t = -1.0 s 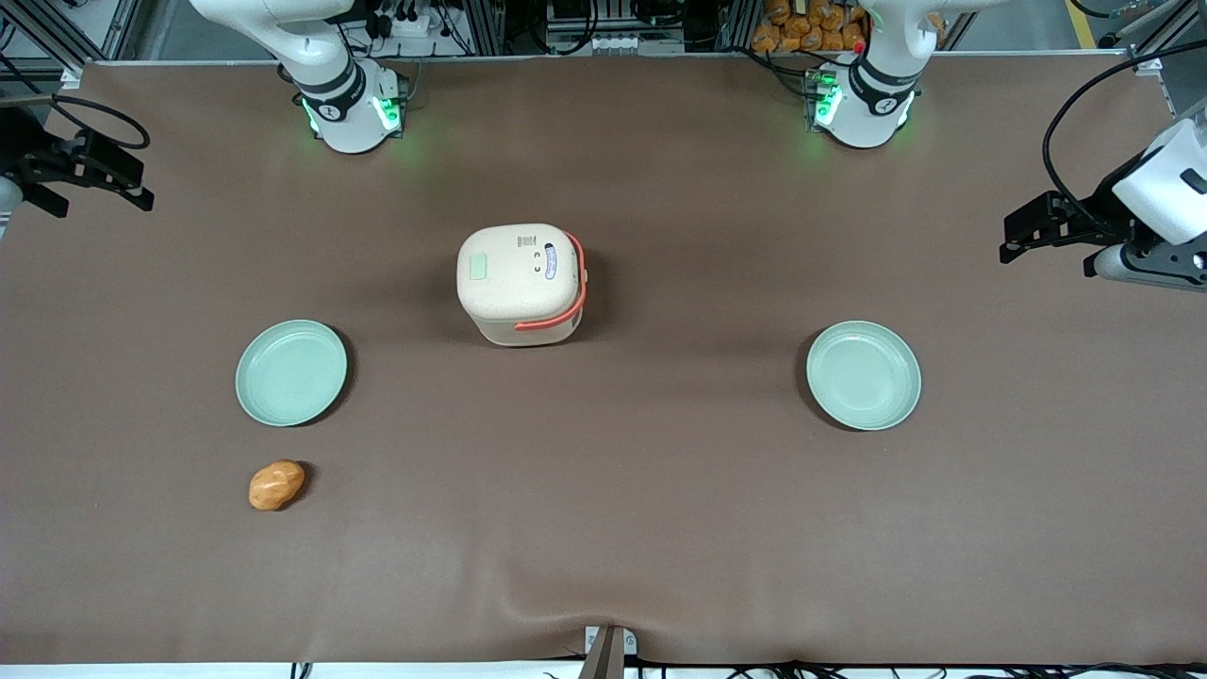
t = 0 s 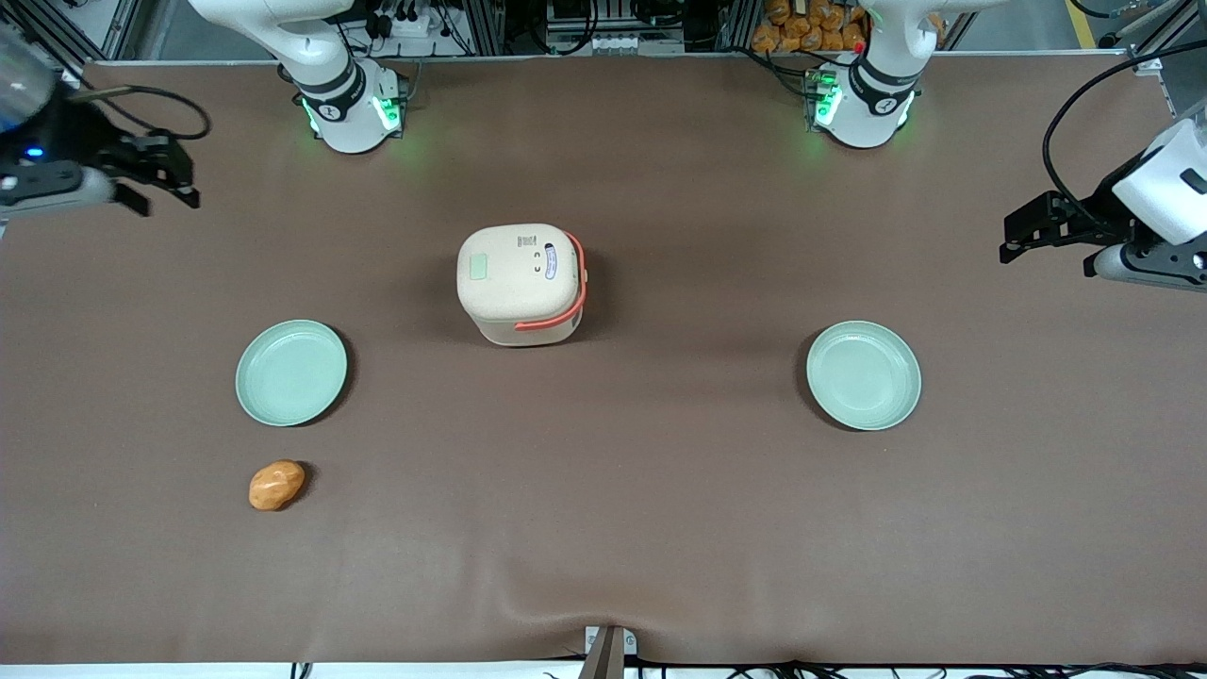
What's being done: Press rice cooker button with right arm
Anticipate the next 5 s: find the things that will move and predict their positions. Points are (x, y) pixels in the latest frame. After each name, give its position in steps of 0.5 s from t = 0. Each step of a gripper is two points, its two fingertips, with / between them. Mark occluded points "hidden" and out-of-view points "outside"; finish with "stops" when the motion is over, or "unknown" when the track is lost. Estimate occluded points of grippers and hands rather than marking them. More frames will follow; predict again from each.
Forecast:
left gripper: (194, 208)/(198, 198) (293, 211)/(296, 201) (397, 226)/(400, 218) (441, 250)/(445, 242) (470, 265)/(474, 257) (481, 266)/(485, 258) (470, 257)/(474, 249) (456, 246)/(460, 238) (441, 235)/(445, 228) (339, 231)/(343, 223) (225, 228)/(229, 219)

